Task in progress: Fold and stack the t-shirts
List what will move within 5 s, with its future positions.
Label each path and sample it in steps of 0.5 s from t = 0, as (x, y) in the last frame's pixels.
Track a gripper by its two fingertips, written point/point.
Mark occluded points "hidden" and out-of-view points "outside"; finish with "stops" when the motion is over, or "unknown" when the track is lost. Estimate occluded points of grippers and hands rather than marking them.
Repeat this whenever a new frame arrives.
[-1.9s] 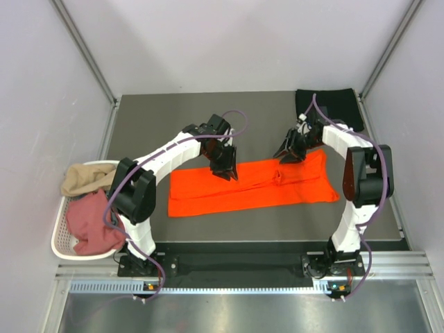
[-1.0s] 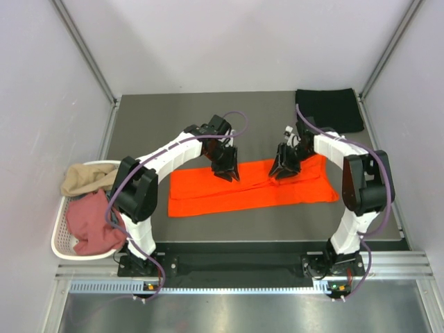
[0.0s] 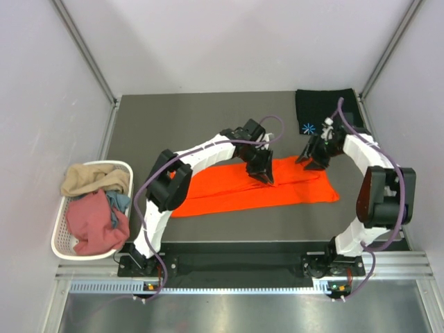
orange t-shirt: (253, 185) (253, 185) (253, 185) (253, 185) (253, 185) (253, 185) (253, 185) (253, 185) (251, 184) (248, 179) (244, 172)
robot's left gripper: (267, 182)/(272, 182) (273, 184)/(278, 184) (273, 185)/(277, 184) (271, 186)/(276, 185) (271, 187)/(275, 186) (268, 186)/(275, 185) (238, 169)/(246, 171) (186, 175)/(195, 176) (178, 185)/(186, 182) (173, 176)/(181, 173) (172, 173)/(180, 169)
robot's right gripper: (296, 163)/(304, 168) (309, 174)/(315, 180) (309, 175)/(314, 179) (310, 177)/(313, 180) (317, 177)/(317, 177) (317, 176)/(324, 181) (317, 156)/(330, 164) (318, 153)/(330, 159) (316, 154)/(318, 156) (298, 131)/(298, 132) (267, 97)/(267, 97)

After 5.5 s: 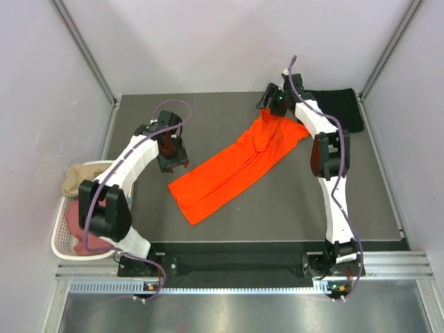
orange t-shirt: (239, 164) (239, 163) (239, 163) (240, 163) (240, 163) (241, 165) (242, 179) (239, 190) (238, 190) (238, 190) (242, 184)
robot's left gripper: (172, 171)/(185, 167) (160, 181)/(171, 177) (164, 191)/(172, 188) (167, 190)/(173, 188) (170, 191)/(173, 190) (176, 200)/(176, 200) (187, 226)/(187, 226) (174, 204)/(191, 198) (199, 157)/(215, 157) (216, 149)/(228, 149) (208, 153)/(220, 152)
robot's right gripper: (256, 107)/(267, 113) (231, 163)/(244, 165) (195, 204)/(205, 208) (191, 212)/(202, 220) (185, 217)/(194, 226) (203, 229)/(203, 229) (221, 255)/(221, 255) (244, 211)/(260, 219) (292, 140)/(307, 149) (285, 142)/(296, 148) (278, 124)/(279, 125)

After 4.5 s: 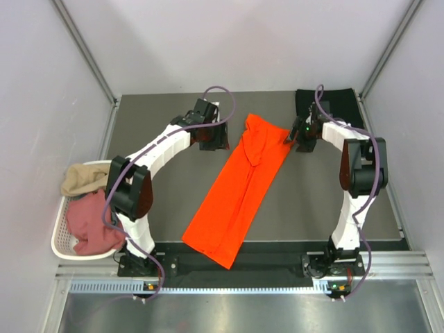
orange t-shirt: (237, 190) (241, 185) (244, 177) stops
robot's left gripper: (215, 149)/(228, 148) (209, 153)/(221, 151) (194, 147)/(207, 144) (206, 155)/(217, 150) (208, 192)/(219, 189) (204, 218)/(216, 214) (207, 225)/(219, 220) (210, 230)/(219, 227) (212, 231)/(217, 229) (213, 231)/(216, 230) (211, 236)/(211, 236)
robot's right gripper: (285, 143)/(297, 150) (279, 125)/(281, 126) (268, 106)/(275, 111) (279, 111)/(291, 117) (268, 169)/(283, 174) (273, 213)/(285, 216) (268, 229)/(277, 231) (267, 235)/(275, 237) (265, 238)/(272, 239) (262, 237)/(268, 238) (265, 237)/(265, 237)

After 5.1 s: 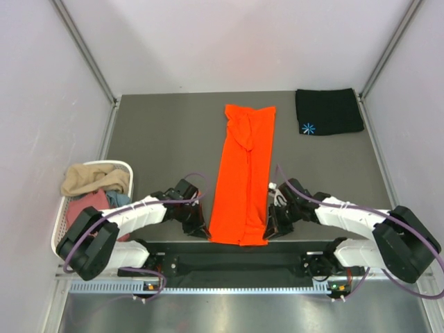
orange t-shirt: (243, 177) (244, 173) (246, 152) (246, 151) (247, 148) (247, 147) (247, 147) (247, 147) (248, 150) (245, 169) (245, 170)
robot's left gripper: (210, 237)/(210, 237) (217, 215)/(217, 215) (220, 164)/(220, 164) (225, 157)/(225, 157) (227, 151)/(227, 151) (228, 147)/(229, 147) (206, 160)/(217, 156) (216, 177)/(225, 173) (226, 182)/(226, 182) (217, 211)/(223, 210) (220, 179)/(228, 179)
robot's right gripper: (264, 237)/(264, 237) (259, 227)/(259, 227) (260, 164)/(260, 164) (265, 165)/(265, 165) (265, 160)/(265, 160) (265, 157)/(266, 158) (268, 160)/(284, 166) (265, 185)/(276, 189) (263, 190)/(266, 191) (273, 208)/(283, 210) (267, 176)/(278, 178)

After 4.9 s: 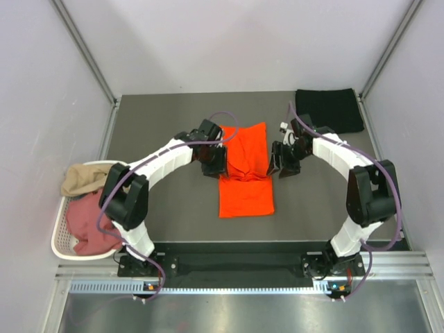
robot's left gripper: (220, 178)/(228, 177) (217, 178)/(227, 178) (221, 178)/(224, 178) (219, 169)/(222, 169) (210, 174)/(221, 173) (222, 189)/(231, 188) (220, 199)/(229, 198) (218, 203)/(227, 202) (220, 206)/(226, 205) (223, 210)/(223, 210) (221, 215)/(221, 215)
robot's right gripper: (268, 175)/(279, 177) (263, 180)/(273, 183) (263, 173)/(265, 173) (261, 170)/(266, 171) (256, 167)/(266, 168) (243, 177)/(251, 176) (240, 170)/(251, 169) (258, 189)/(273, 187) (265, 205)/(274, 205) (268, 208)/(269, 208) (273, 214)/(274, 214)

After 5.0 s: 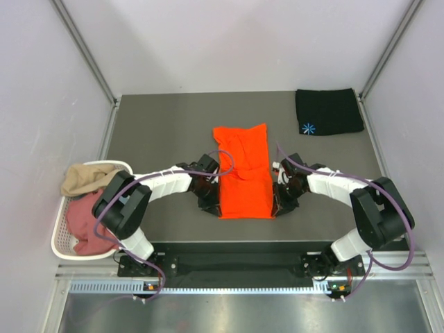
robot's left gripper: (221, 215)/(221, 215) (224, 190)/(227, 190) (225, 177)/(225, 177) (231, 173)/(231, 173) (224, 168)/(225, 168) (205, 167)/(216, 164) (205, 194)/(216, 191) (210, 204)/(222, 201) (218, 205)/(228, 201) (226, 205)/(231, 202) (227, 205)/(227, 205)
robot's right gripper: (273, 214)/(275, 215) (267, 178)/(273, 178) (265, 175)/(265, 175) (264, 171)/(264, 171) (266, 169)/(266, 169) (272, 163)/(282, 165) (272, 184)/(287, 188) (269, 199)/(281, 204) (263, 201)/(272, 205) (262, 203)/(267, 205) (264, 206)/(264, 206)

